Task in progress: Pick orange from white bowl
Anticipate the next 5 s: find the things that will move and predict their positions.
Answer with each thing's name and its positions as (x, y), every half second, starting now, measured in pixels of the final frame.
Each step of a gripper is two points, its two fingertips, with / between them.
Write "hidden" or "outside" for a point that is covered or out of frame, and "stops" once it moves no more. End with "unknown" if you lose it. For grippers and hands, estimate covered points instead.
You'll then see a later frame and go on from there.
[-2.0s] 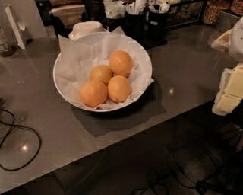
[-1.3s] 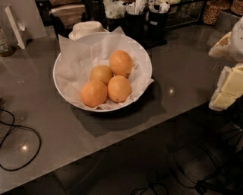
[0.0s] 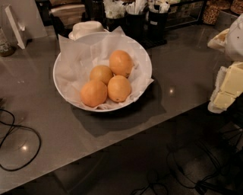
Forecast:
robot gripper: (209, 45)/(213, 110) (177, 41)/(191, 102) (147, 33)/(171, 94) (128, 29)/(154, 84) (109, 26)/(137, 74) (110, 29)/(133, 71) (112, 42)/(122, 64) (109, 53)/(115, 61) (107, 53)/(113, 62) (104, 48)/(114, 65) (104, 33)/(124, 66)

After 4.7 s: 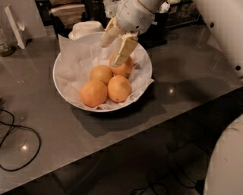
small yellowish orange: (101, 76) (101, 76) (101, 76) (101, 76) (101, 76) (101, 76) (101, 76) (101, 76) (101, 76) (102, 75) (104, 72)
round orange: (94, 93) (94, 93) (94, 93) (94, 93) (94, 93) (94, 93) (94, 93) (94, 93) (94, 93) (94, 91) (93, 88)
robot gripper: (103, 46)/(115, 66) (105, 26)/(128, 66) (108, 29)/(131, 70) (112, 44)/(128, 74) (111, 51)/(125, 77) (109, 53)/(124, 78) (110, 54)/(123, 77) (111, 54)/(124, 76) (112, 54)/(126, 77) (114, 53)/(132, 80) (118, 52)/(137, 83)

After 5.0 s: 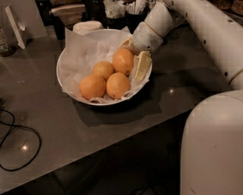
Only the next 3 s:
large orange: (124, 62) (124, 62) (125, 63) (125, 63) (124, 50) (123, 38) (128, 42)
robot gripper: (118, 52)/(137, 83) (119, 54)/(131, 78) (119, 55)/(129, 77) (119, 53)/(130, 76) (117, 37)/(129, 67) (114, 21)/(130, 60) (115, 20)/(134, 69)

